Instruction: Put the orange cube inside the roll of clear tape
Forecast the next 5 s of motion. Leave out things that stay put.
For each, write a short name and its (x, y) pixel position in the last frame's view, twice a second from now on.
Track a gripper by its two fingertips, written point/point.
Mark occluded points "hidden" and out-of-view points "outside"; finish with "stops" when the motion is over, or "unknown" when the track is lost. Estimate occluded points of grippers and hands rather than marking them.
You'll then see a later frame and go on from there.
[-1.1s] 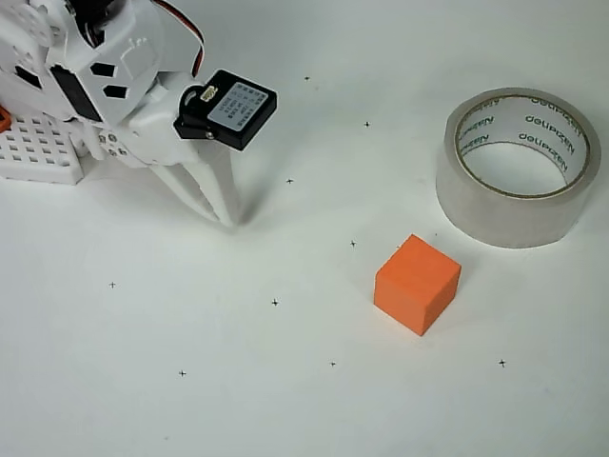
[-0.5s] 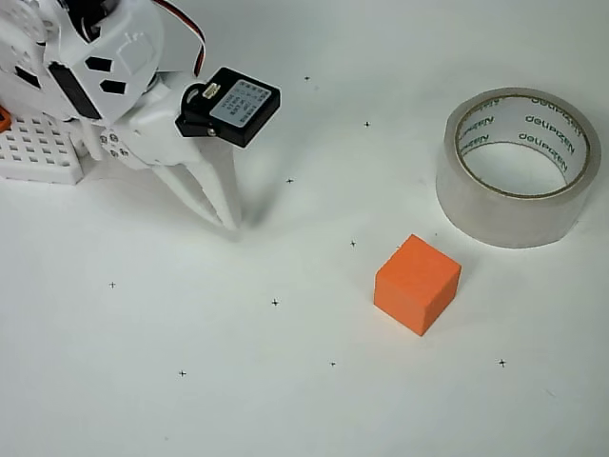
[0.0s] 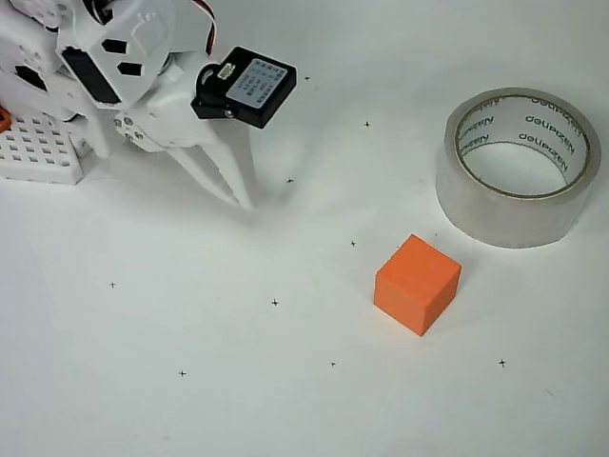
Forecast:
orange cube: (417, 285) (417, 285) (417, 285) (417, 285) (417, 285) (417, 285) (421, 282) (432, 275) (443, 268) (468, 231) (502, 172)
white gripper: (238, 206)/(251, 210) (265, 196)/(294, 200) (307, 214)/(369, 217) (335, 235)/(418, 241) (354, 257)/(441, 263) (366, 281)/(454, 288) (375, 285)/(460, 291) (389, 282)/(466, 284) (402, 278)/(472, 276) (429, 244)/(497, 234) (464, 189)/(535, 169)

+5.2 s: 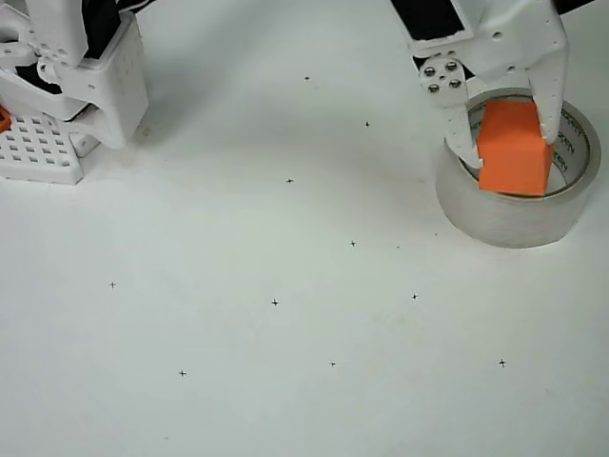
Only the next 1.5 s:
orange cube: (516, 149) (515, 157) (514, 166) (514, 171)
white gripper: (479, 168)/(550, 143) (483, 150)/(564, 117) (487, 132)/(579, 92) (489, 122)/(587, 76)

